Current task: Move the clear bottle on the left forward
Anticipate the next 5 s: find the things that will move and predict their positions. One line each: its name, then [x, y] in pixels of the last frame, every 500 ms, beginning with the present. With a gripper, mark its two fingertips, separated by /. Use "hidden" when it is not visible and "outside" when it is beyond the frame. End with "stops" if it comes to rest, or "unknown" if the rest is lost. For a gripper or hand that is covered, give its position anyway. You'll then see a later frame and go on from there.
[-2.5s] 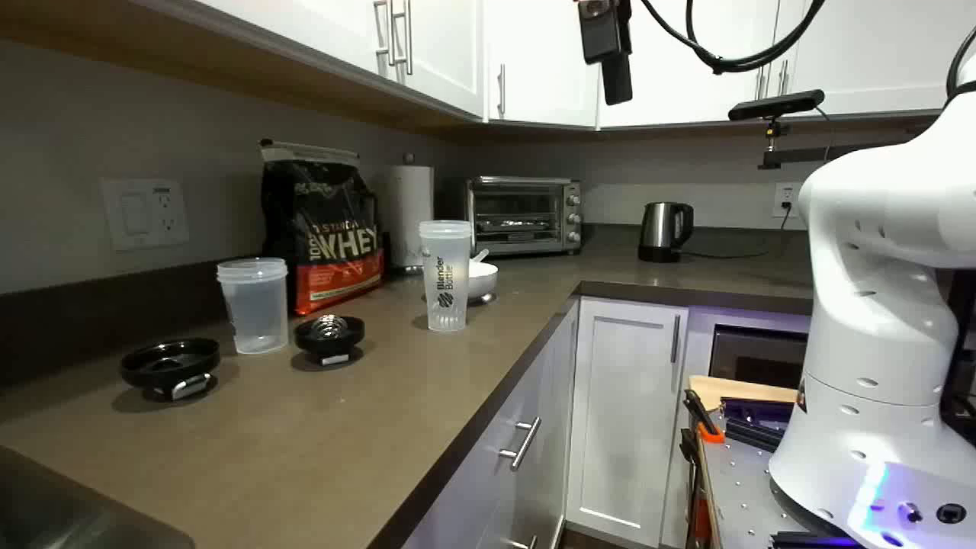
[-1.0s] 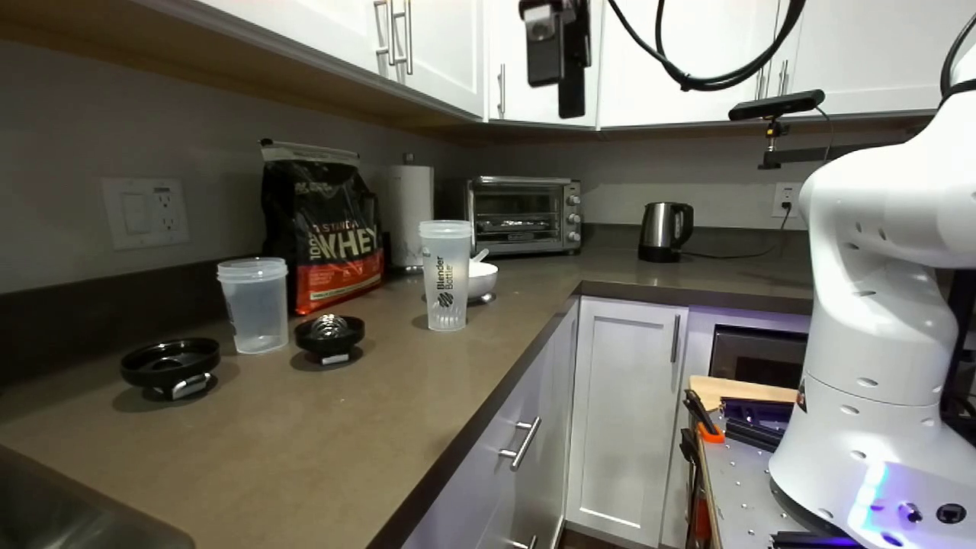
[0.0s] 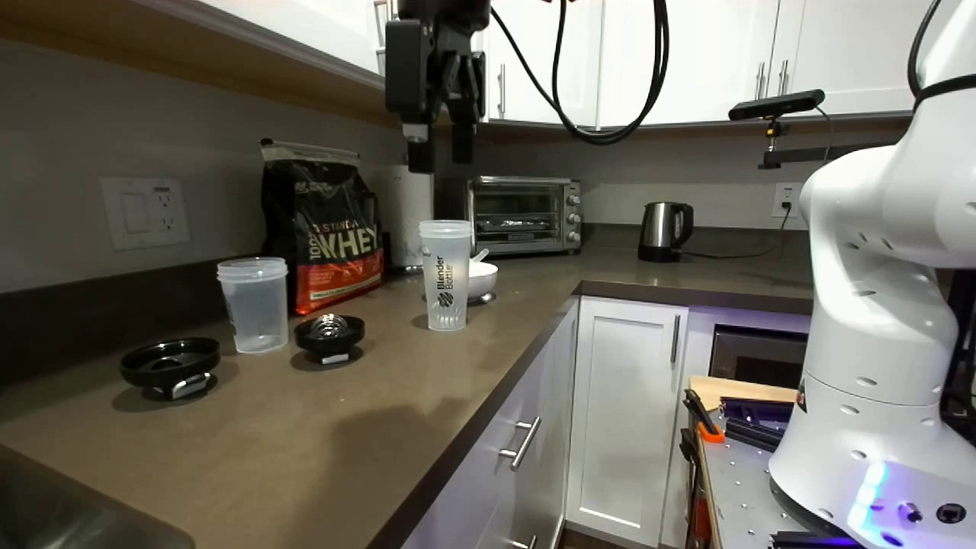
gripper: [462, 163]/[423, 173] [454, 161]/[414, 170] [401, 148]/[349, 158] [404, 180]/[353, 196] [393, 208]/[343, 224] [362, 215]/[310, 229] [362, 215]/[309, 230] [349, 213]/[295, 226] [331, 211]/[278, 224] [320, 226]/[266, 240] [320, 237]/[266, 253]

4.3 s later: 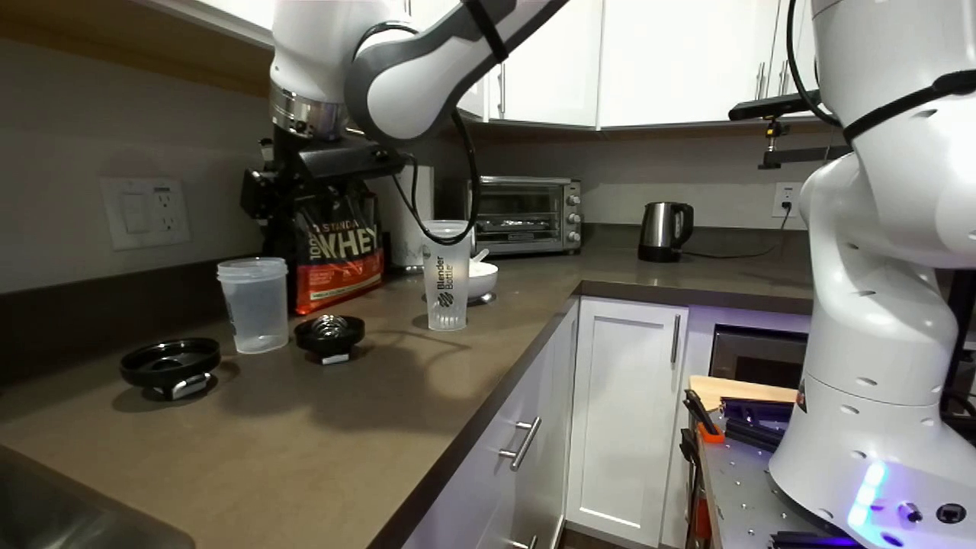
short clear shaker bottle: [255, 305] [255, 305] [255, 305] [255, 305] [255, 305] [255, 305] [255, 305] [256, 305] [248, 302] [235, 297] [228, 284]
gripper: [323, 221]/[269, 234] [319, 234]/[266, 250] [321, 240]/[270, 255] [322, 244]/[275, 257] [318, 251]/[271, 263] [317, 252]/[272, 263] [311, 254]/[275, 262] [305, 260]/[274, 266] [290, 266]/[285, 267] [273, 264]/[268, 265] [257, 243]/[253, 244]

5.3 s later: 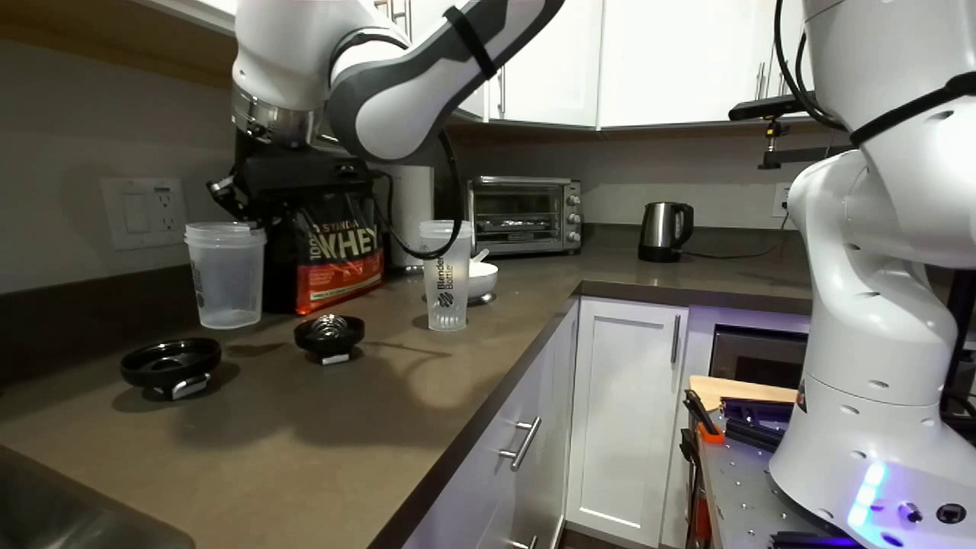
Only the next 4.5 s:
short clear shaker bottle: [227, 274] [241, 260] [279, 259] [318, 259] [355, 277] [393, 295] [425, 312] [418, 319] [416, 328] [418, 334]
gripper: [262, 234]/[257, 235] [277, 217]/[272, 218] [306, 207]/[301, 207] [347, 210]/[342, 211] [403, 228]/[398, 229] [437, 250]/[433, 251] [446, 262]/[442, 263] [440, 269]/[436, 271] [437, 279]/[432, 281] [445, 270]/[416, 281]

